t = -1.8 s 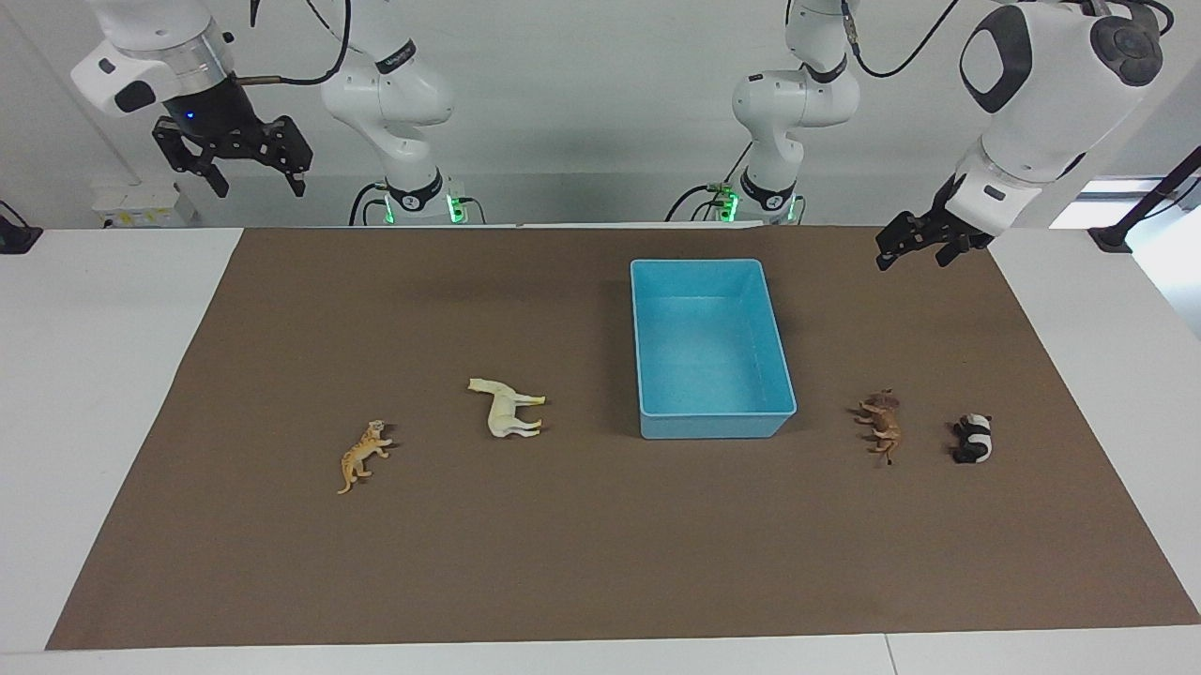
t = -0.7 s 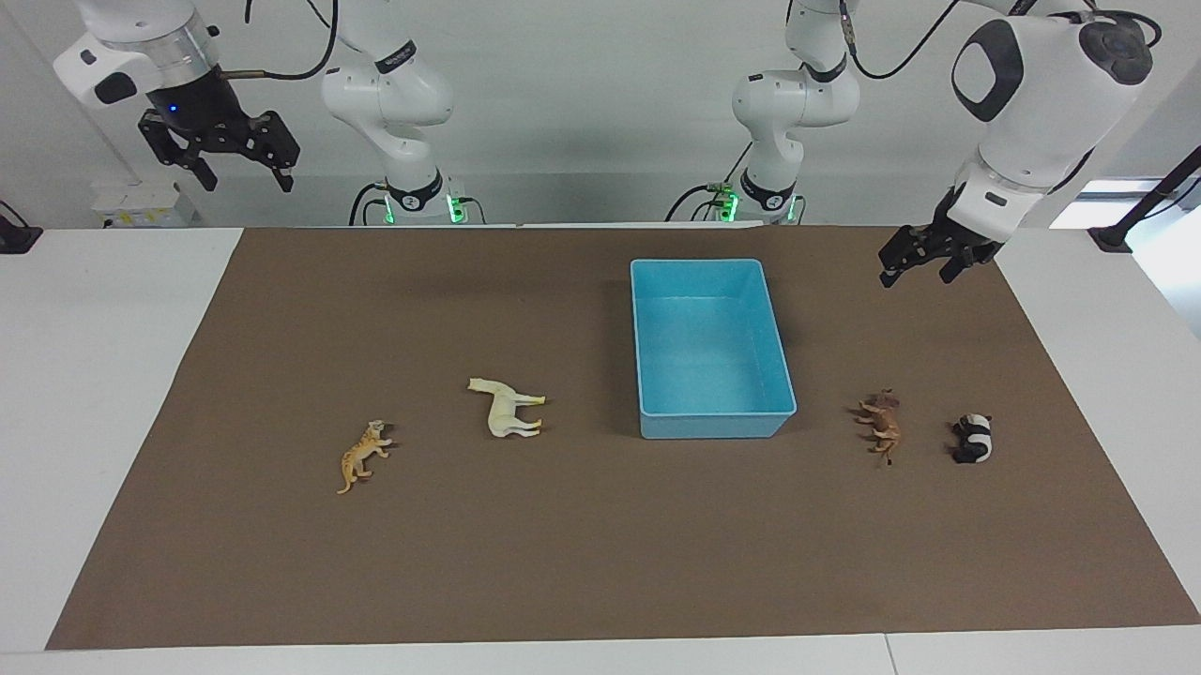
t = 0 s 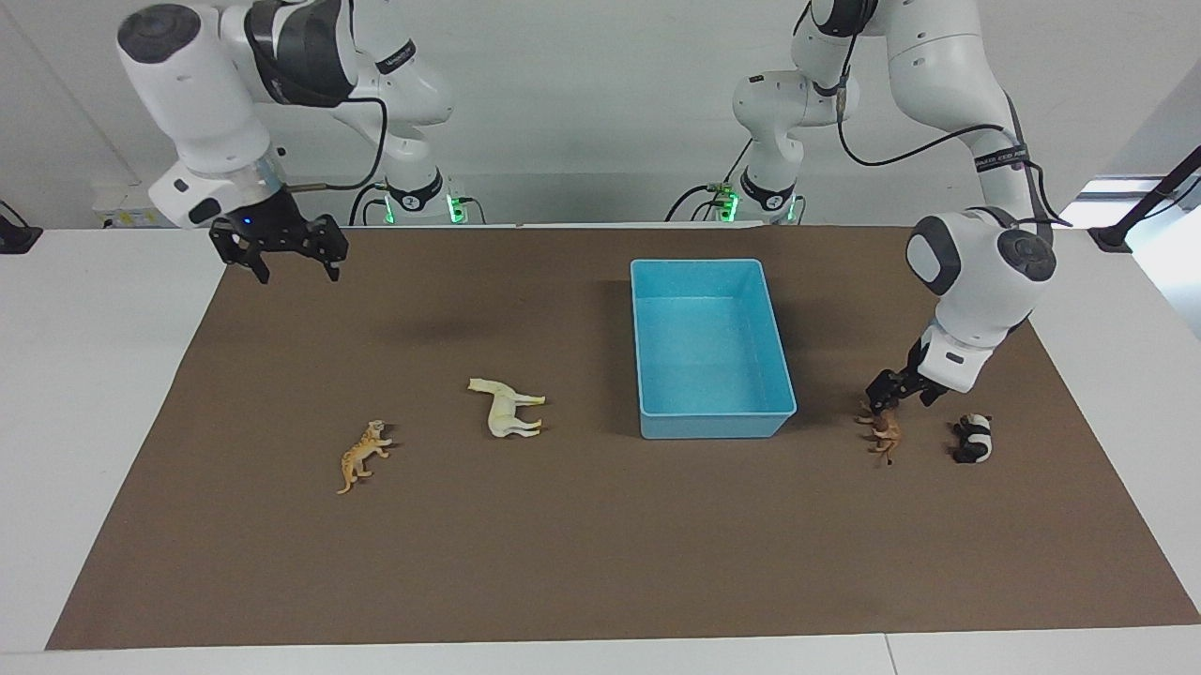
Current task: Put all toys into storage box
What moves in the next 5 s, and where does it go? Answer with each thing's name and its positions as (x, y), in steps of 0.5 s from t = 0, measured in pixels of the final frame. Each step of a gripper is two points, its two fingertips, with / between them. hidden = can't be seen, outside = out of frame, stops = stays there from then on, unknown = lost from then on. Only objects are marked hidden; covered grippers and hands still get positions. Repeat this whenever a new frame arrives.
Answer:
brown toy lion: (882, 424) (882, 424) (879, 422) (834, 400) (700, 361) (672, 359) stops
black and white toy panda: (972, 439) (972, 439) (972, 439) (972, 439) (972, 439) (972, 439) (972, 439) (972, 439) (966, 439) (933, 423) (862, 394)
orange toy tiger: (364, 452) (364, 452) (364, 452) (364, 452) (364, 452) (364, 452) (364, 452) (364, 452) (361, 453) (374, 453) (396, 449)
robot's left gripper: (879, 412)/(926, 402) (862, 432)/(906, 422) (875, 427)/(889, 423) (828, 390)/(842, 383) (705, 356)/(730, 346) (860, 390)/(912, 383) (952, 421)/(1006, 422) (954, 440)/(1008, 440) (944, 439)/(986, 439) (922, 441)/(949, 435) (851, 395)/(871, 382)
robot's right gripper: (267, 278)/(332, 276) (317, 359)/(371, 368) (327, 352)/(375, 371) (277, 363)/(324, 385) (271, 375)/(319, 396) (316, 429)/(365, 448) (331, 465)/(378, 485) (339, 451)/(382, 474) (347, 441)/(386, 463) (359, 450)/(373, 458) (396, 435)/(413, 443)

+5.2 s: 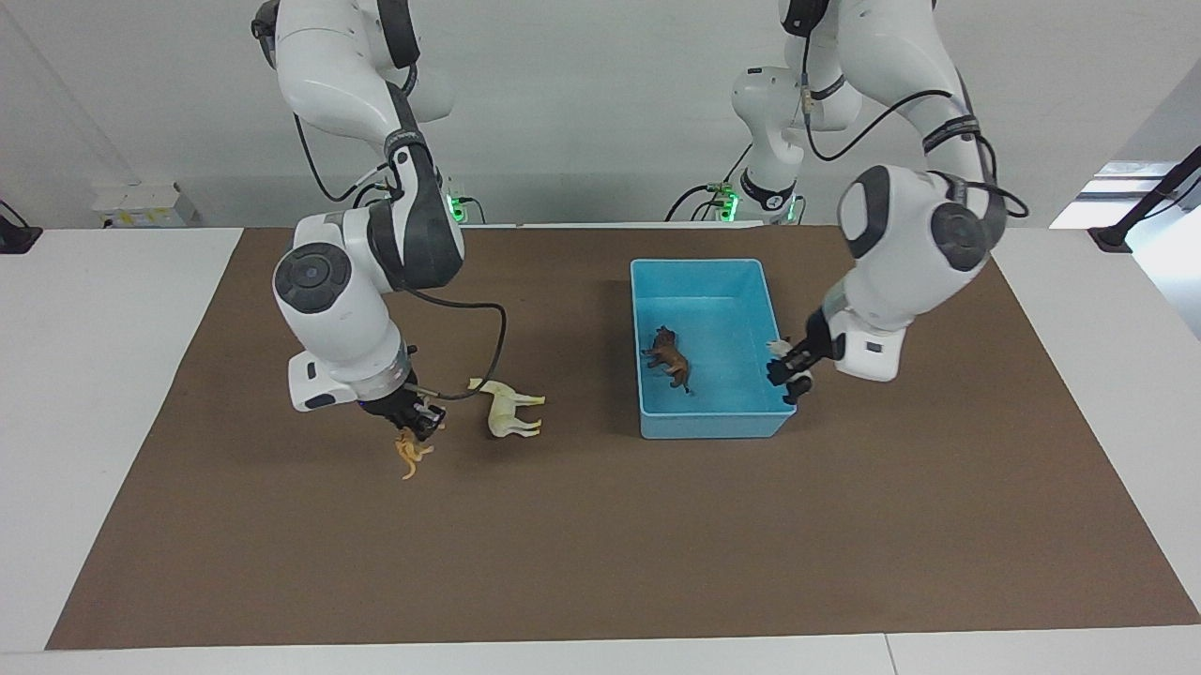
black and white toy panda: (790, 369) (699, 375) (689, 367) stops
orange toy tiger: (411, 443) (437, 425) (568, 360) (731, 324) (725, 357) (748, 381) stops
cream toy horse: (505, 407) (505, 407) (505, 407) (505, 407) (505, 407) (505, 407) (505, 407) (505, 407) (505, 408) (522, 390) (609, 330)
robot's left gripper: (783, 383)/(803, 368) (692, 372)/(726, 349) (806, 321)/(851, 299) (878, 283)/(931, 273) (886, 281)/(944, 275) (880, 271)/(937, 267) (873, 265)/(930, 263) stops
robot's right gripper: (404, 429)/(421, 437) (430, 403)/(448, 411) (560, 349)/(579, 355) (723, 320)/(743, 319) (706, 357)/(735, 358) (642, 338)/(699, 348) (520, 380)/(575, 391) (484, 402)/(536, 408) (480, 416)/(527, 419) (499, 409)/(521, 410) (607, 316)/(633, 319)

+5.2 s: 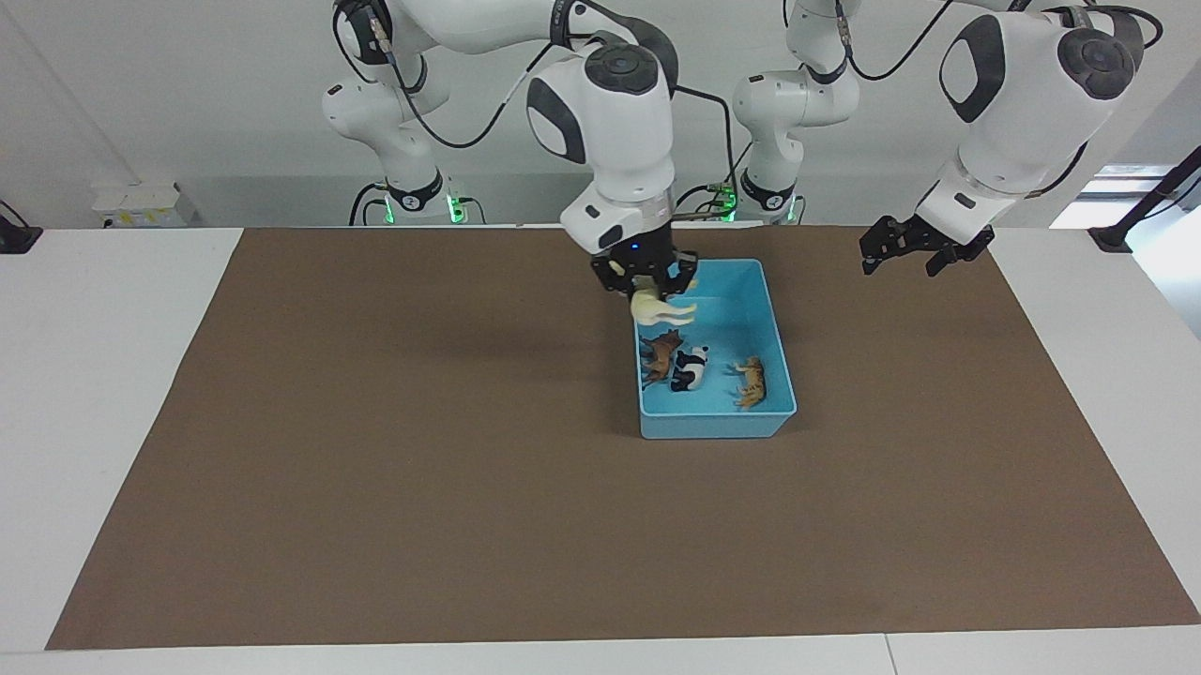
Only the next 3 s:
cream toy horse: (655, 302) (719, 323) (709, 373) stops
robot's right gripper: (668, 304)/(694, 305) (700, 329)/(733, 329) (665, 308)/(725, 313) (472, 353)/(539, 361) (253, 379)/(322, 383) (201, 260)/(274, 262) (218, 247)/(287, 248)

